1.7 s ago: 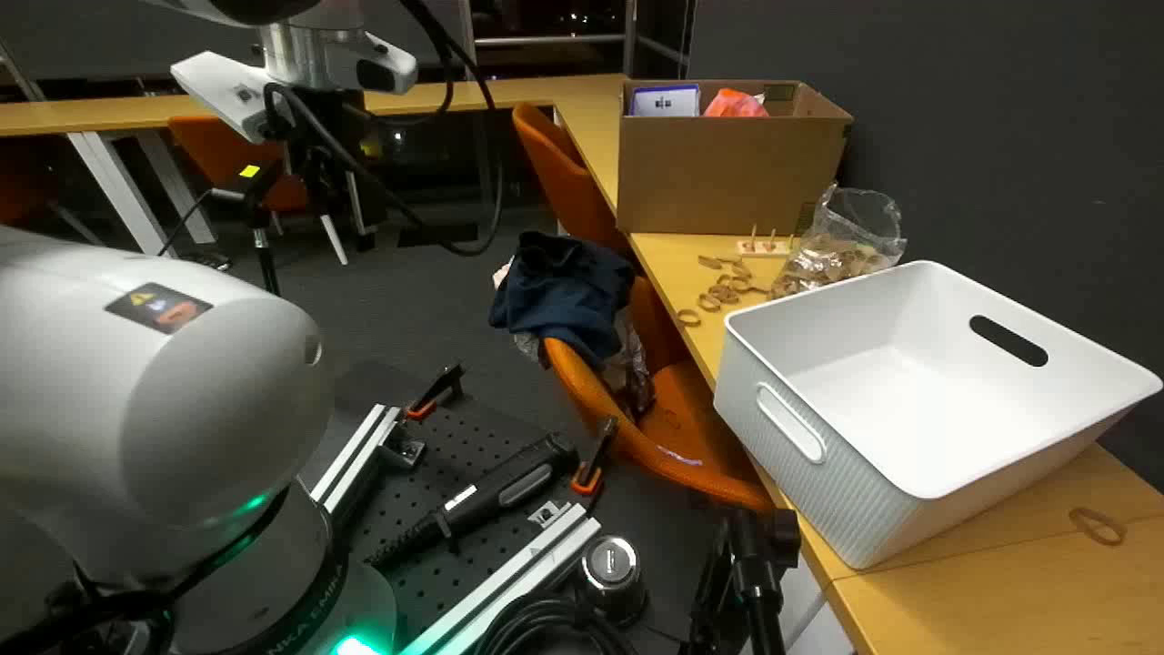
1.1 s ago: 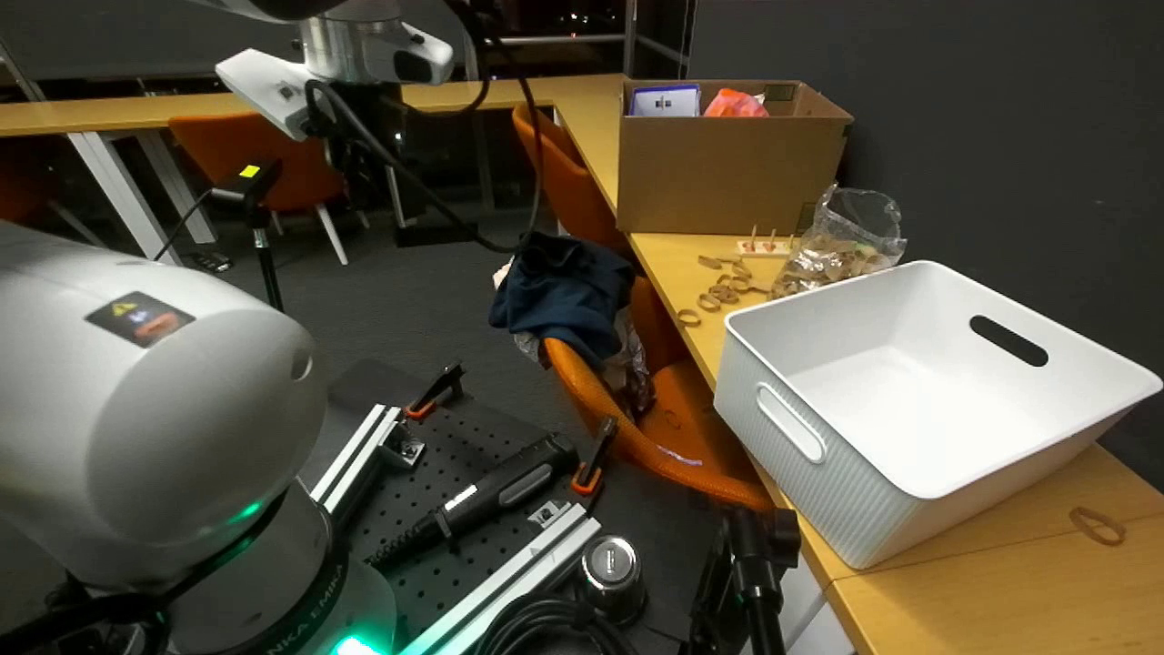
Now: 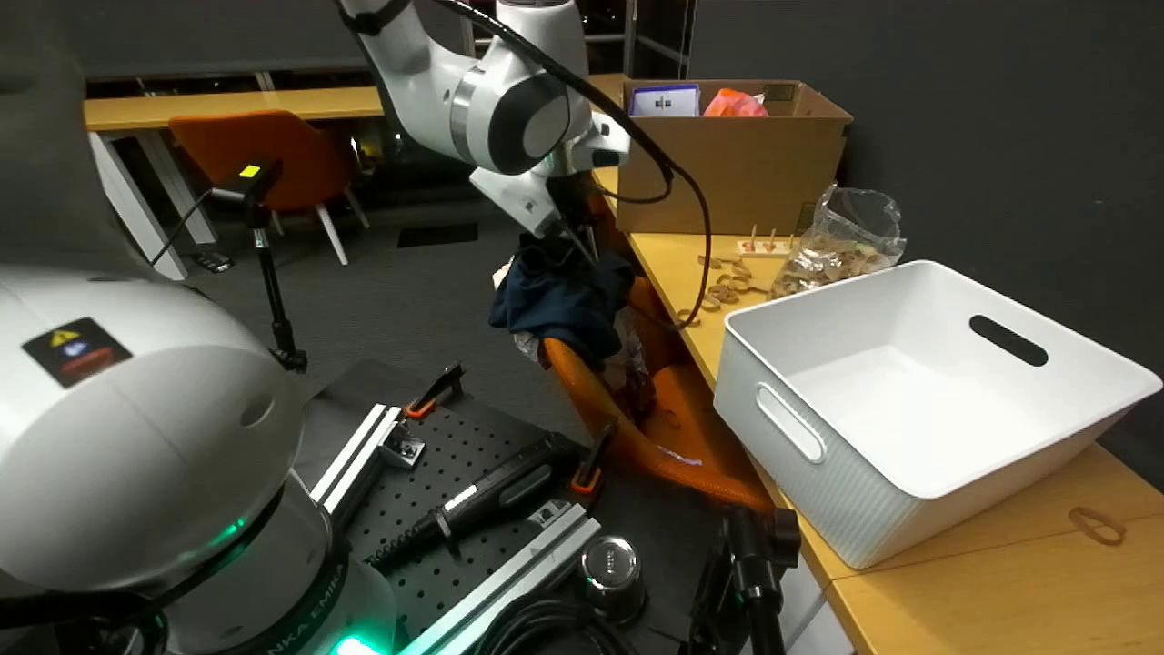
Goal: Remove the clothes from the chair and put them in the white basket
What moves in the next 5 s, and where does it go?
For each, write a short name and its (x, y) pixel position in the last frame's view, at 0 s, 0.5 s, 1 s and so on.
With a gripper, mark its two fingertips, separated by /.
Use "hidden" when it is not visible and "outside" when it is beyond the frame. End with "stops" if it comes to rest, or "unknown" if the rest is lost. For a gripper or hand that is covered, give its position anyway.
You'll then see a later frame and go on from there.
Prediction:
navy blue garment: (562, 295) (561, 297) (560, 298) (587, 276) (613, 254) (670, 233) (844, 215) (892, 254) (941, 294) (938, 329) (832, 357)
gripper: (592, 262)/(555, 234) (580, 262)/(551, 235) (560, 255)/(548, 243) (551, 219)/(550, 218) (612, 148)/(610, 146) (756, 92)/(754, 90) outside outside outside (1017, 207)/(1013, 205) (823, 310)/(821, 308)

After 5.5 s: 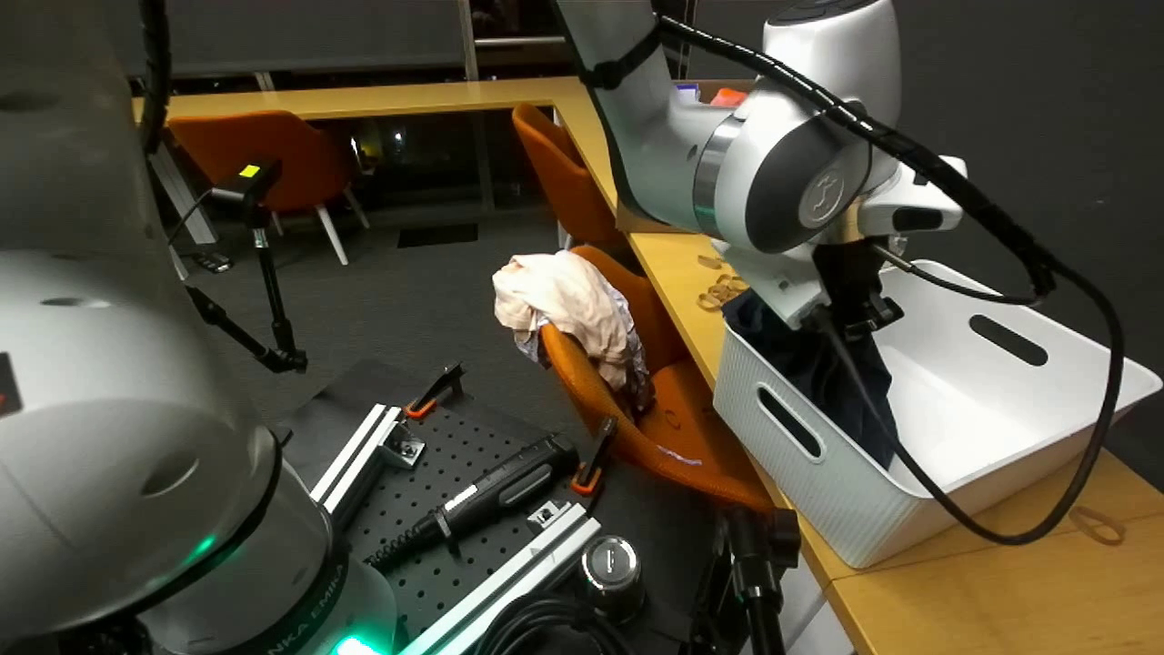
pale pink garment: (569, 307) (569, 307) (569, 307) (569, 307) (569, 307) (569, 307) (571, 309) (573, 296) (607, 224) (648, 128) (673, 81)
purple-grey patterned garment: (589, 349) (589, 349) (589, 349) (589, 349) (589, 349) (589, 349) (587, 348) (584, 337) (591, 287) (629, 225) (631, 208)
gripper: (849, 339)/(846, 335) (880, 286)/(846, 261) (728, 179)/(684, 148) (612, 217)/(585, 179) (566, 279)/(547, 244) (559, 310)/(542, 280) (556, 300)/(547, 285) (558, 275)/(555, 270) (606, 192)/(601, 187) (638, 76)/(632, 70) (660, 23)/(654, 17)

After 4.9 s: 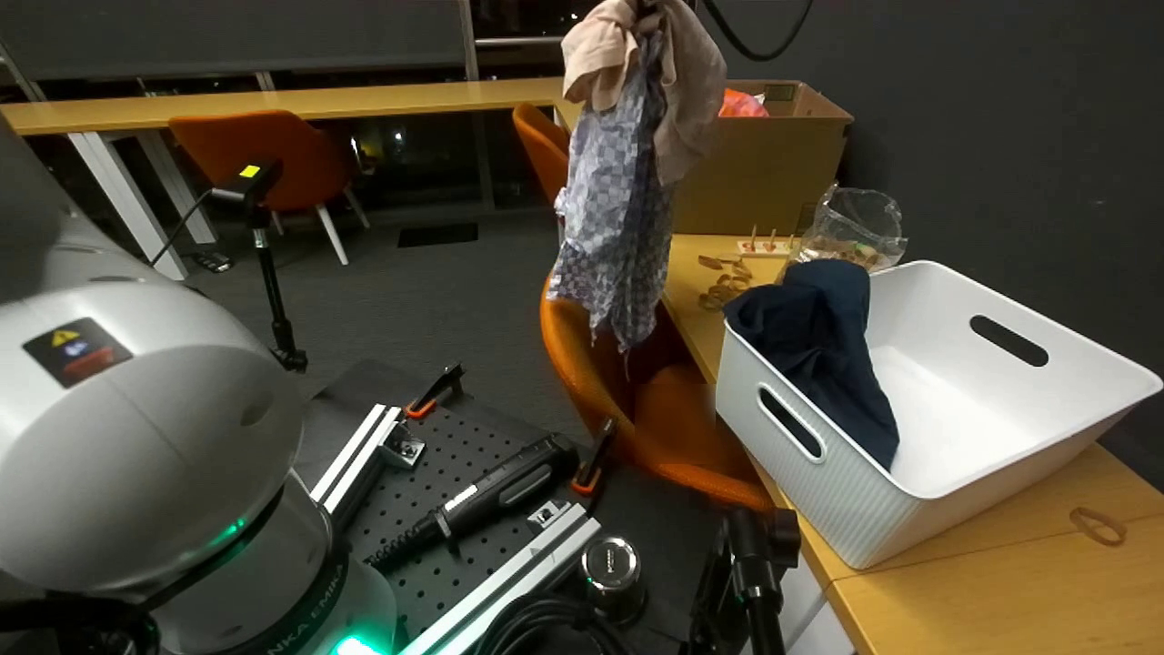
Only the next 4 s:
navy blue garment: (817, 358) (817, 360) (827, 380) (841, 408) (840, 411) (840, 413) hidden (840, 413) (840, 413)
pale pink garment: (651, 75) (844, 102) (1025, 76) (1069, 66) (976, 219) (877, 381) (869, 398) (871, 408) (871, 408)
purple-grey patterned garment: (615, 206) (752, 206) (903, 179) (983, 201) (926, 319) (867, 408) stops
gripper: (647, 22)/(641, 16) (845, 49)/(836, 42) outside outside (982, 150)/(971, 143) (871, 353)/(864, 343) (930, 302)/(894, 266) (941, 127)/(868, 87) (806, 116)/(746, 81)

